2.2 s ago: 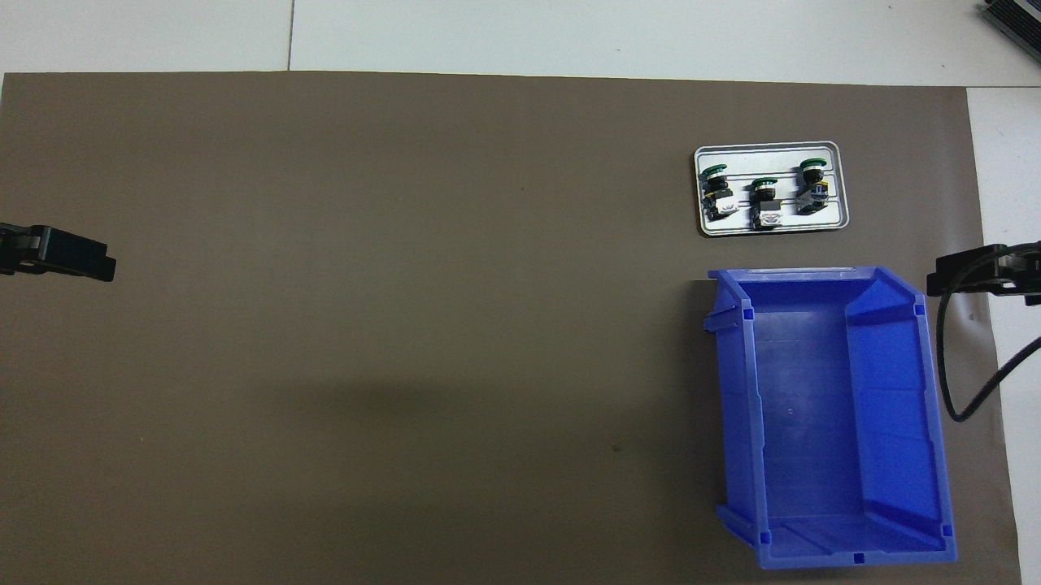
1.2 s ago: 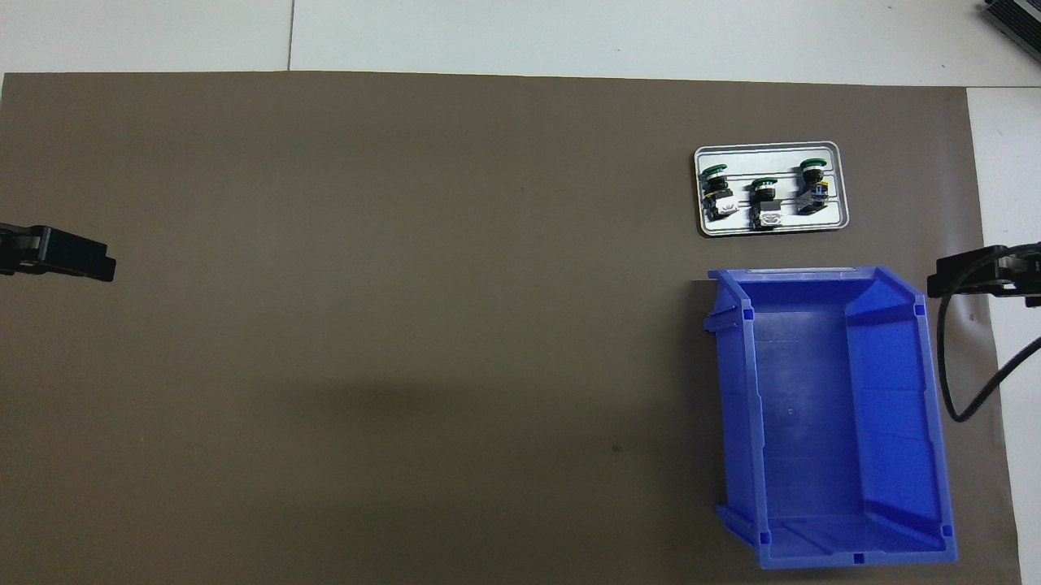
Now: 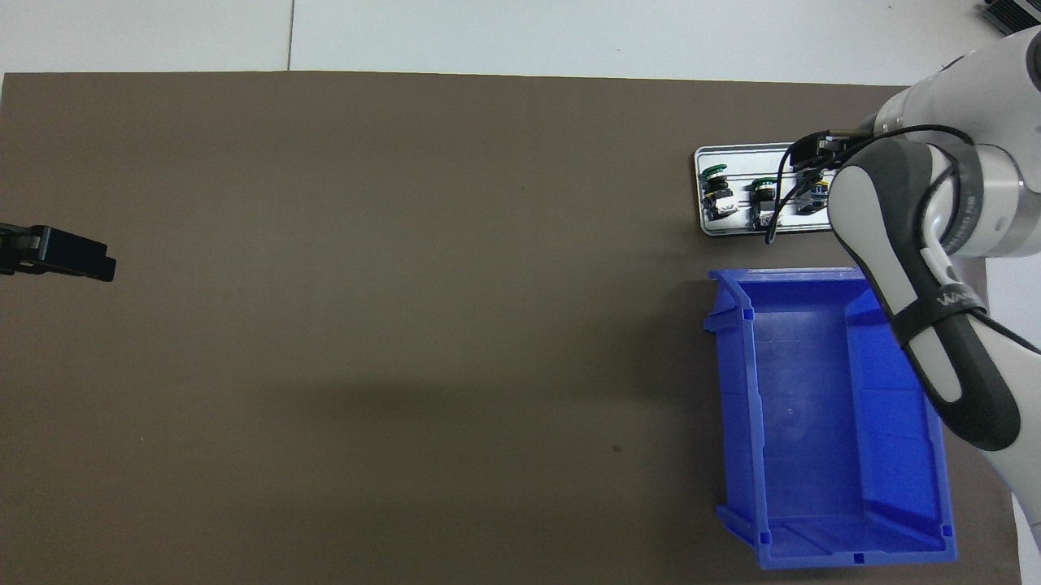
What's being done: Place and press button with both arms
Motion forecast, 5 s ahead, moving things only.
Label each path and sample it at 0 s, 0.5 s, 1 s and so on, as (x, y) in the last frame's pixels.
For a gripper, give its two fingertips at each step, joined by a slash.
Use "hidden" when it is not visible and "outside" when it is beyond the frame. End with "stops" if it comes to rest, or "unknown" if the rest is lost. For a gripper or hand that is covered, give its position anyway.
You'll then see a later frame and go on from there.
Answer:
green push button: (765, 203) (765, 203) (765, 203) (775, 178) (742, 170) (677, 169) hidden hidden hidden (441, 327) (441, 328)
robot's left gripper: (109, 271)/(16, 265) (109, 271)/(16, 265) (109, 271)/(16, 265) (109, 271)/(16, 265) (109, 271)/(16, 265) (109, 271)/(16, 265) (109, 271)/(16, 265) (109, 271)/(16, 265) (109, 274)/(17, 268) (121, 276)/(43, 265) (169, 277)/(98, 245)
robot's right gripper: (835, 173)/(774, 169) (801, 195)/(746, 195) (785, 206)/(748, 208) (784, 189)/(759, 189) (783, 160)/(755, 155) (687, 185)/(665, 164) (555, 240)/(550, 210) (460, 310)/(458, 283) (441, 331)/(439, 304) (441, 339)/(438, 314) (446, 343)/(440, 300)

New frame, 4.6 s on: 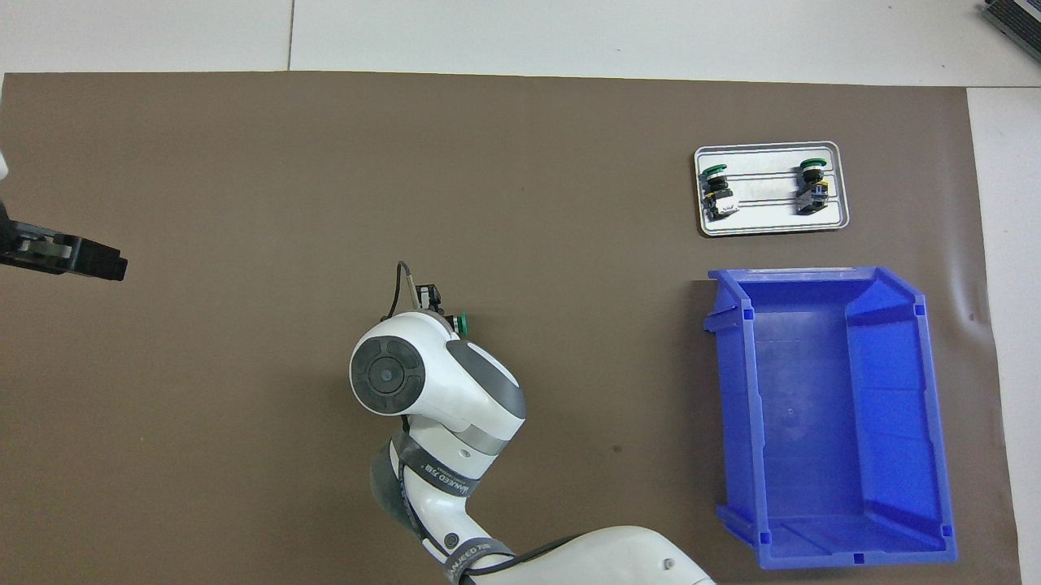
green push button: (441, 327) (441, 328) (441, 329) (441, 330) (441, 330) hidden hidden hidden hidden hidden (340, 246)
robot's left gripper: (122, 270)/(52, 258) (181, 280)/(111, 245) (232, 310)/(190, 250) (341, 333)/(321, 270) (417, 351)/(403, 293) (462, 345)/(447, 291) (474, 346)/(461, 298) (463, 328)/(459, 304) (431, 282)/(425, 257) (381, 263)/(372, 239) (349, 255)/(339, 232)
robot's right gripper: (441, 340)/(439, 314) (448, 343)/(440, 294) (484, 292)/(470, 229) (599, 252)/(570, 187) (786, 221)/(732, 165) (932, 242)/(855, 207) (1011, 291)/(923, 270) (1035, 261)/(944, 257) (1036, 272)/(946, 267) (1033, 279)/(943, 273) (1035, 283)/(945, 278)

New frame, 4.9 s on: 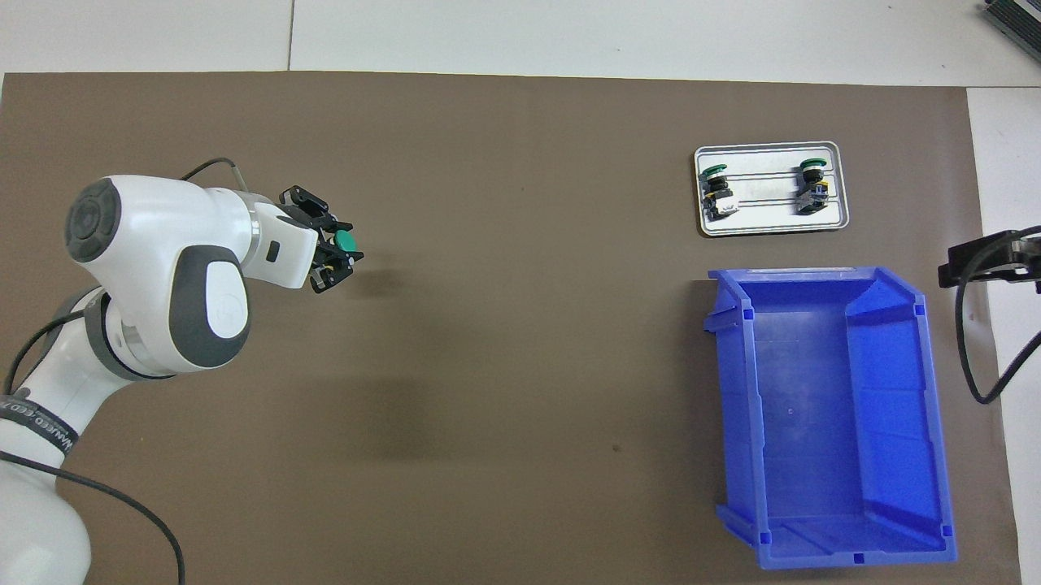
green push button: (340, 245) (350, 256) (375, 273) (405, 309) (403, 324) (392, 333) stops
robot's left gripper: (349, 254)/(339, 231) (372, 265)/(361, 243) (405, 290)/(392, 268) (420, 317)/(408, 295) (414, 335)/(393, 296) (412, 337)/(382, 288) (418, 335)/(383, 287) (375, 314)/(341, 267) (341, 294)/(306, 250) (323, 289)/(280, 253) (354, 302)/(298, 277)

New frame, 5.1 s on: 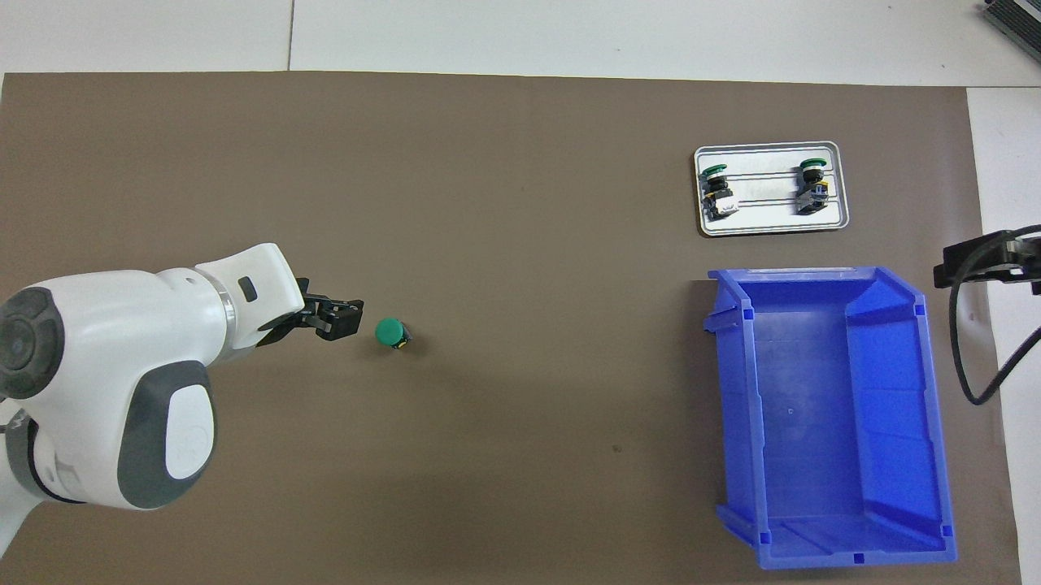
robot's left gripper: (358, 306)/(304, 285) (362, 324)/(360, 323) (372, 323)/(372, 323) (388, 325)/(388, 325) (397, 324)/(380, 319) (371, 328)/(311, 308) (286, 311)/(222, 297) (207, 254)/(128, 242) (141, 241)/(49, 230) (129, 248)/(36, 238) (128, 252)/(35, 243)
robot's right gripper: (1031, 285)/(940, 278) (1029, 286)/(939, 279) (1029, 286)/(939, 279) (1029, 286)/(939, 280) (1029, 286)/(939, 280) (1029, 286)/(939, 280) (1011, 283)/(920, 278) (788, 278)/(703, 269) (519, 307)/(453, 286) (434, 333)/(380, 303) (419, 340)/(366, 310)

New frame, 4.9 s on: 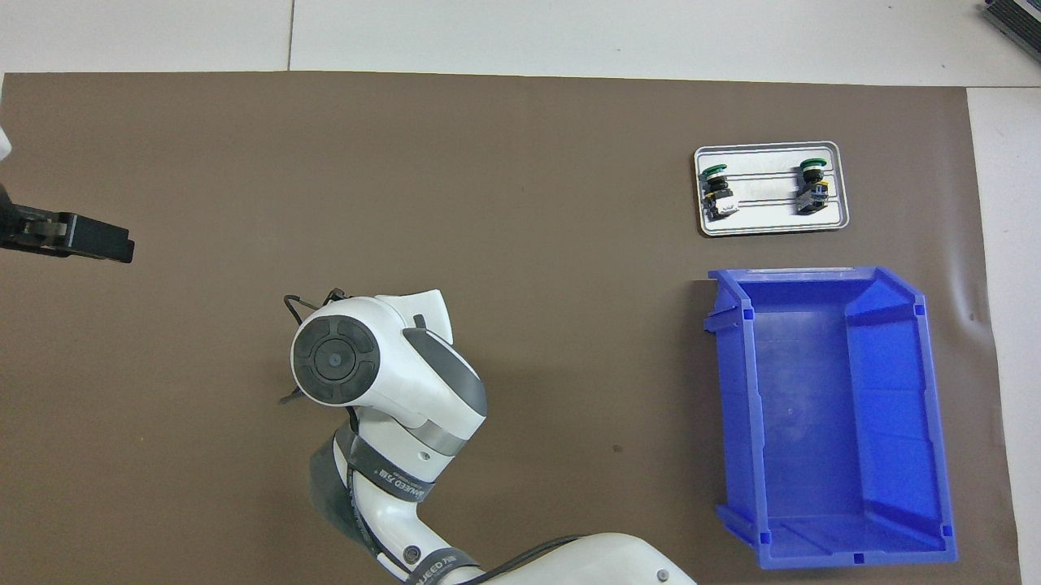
green push button: hidden hidden hidden hidden hidden hidden (842, 305) (813, 335) (795, 338) stops
robot's right gripper: (416, 339)/(362, 308) (423, 346)/(371, 317) (419, 343)/(375, 320) (411, 335)/(387, 323) (455, 291)/(429, 280) (694, 253)/(660, 250) (888, 304)/(859, 307) (820, 334)/(795, 336) (801, 335)/(776, 336) (841, 314)/(781, 316) (936, 273)/(862, 268)

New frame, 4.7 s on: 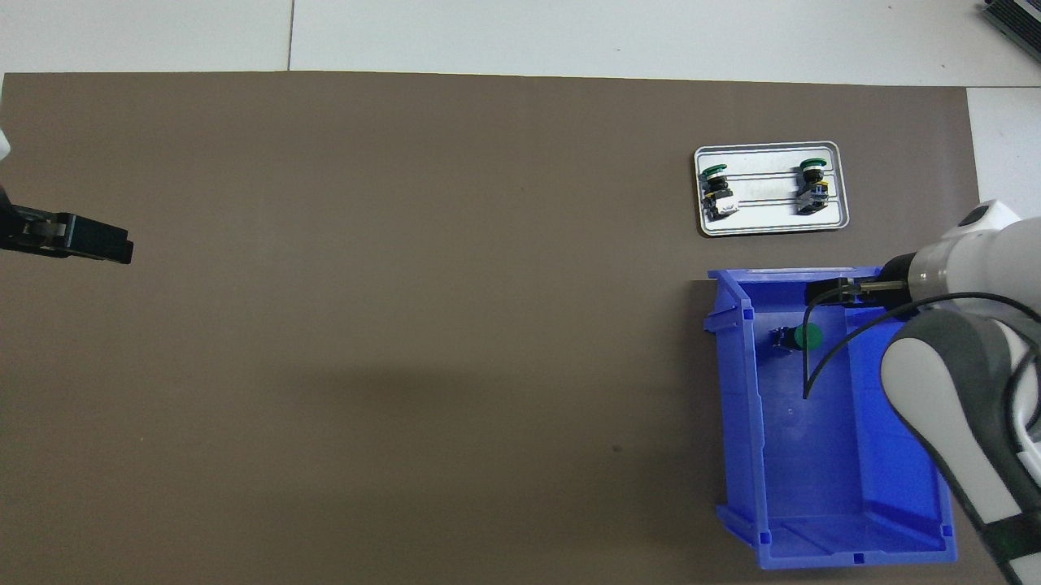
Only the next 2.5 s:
robot's right gripper: (883, 295)/(817, 293) (976, 263)/(896, 258) (1032, 271)/(940, 266) (1023, 281)/(932, 276) (1021, 283)/(930, 279) (1021, 283)/(931, 285)

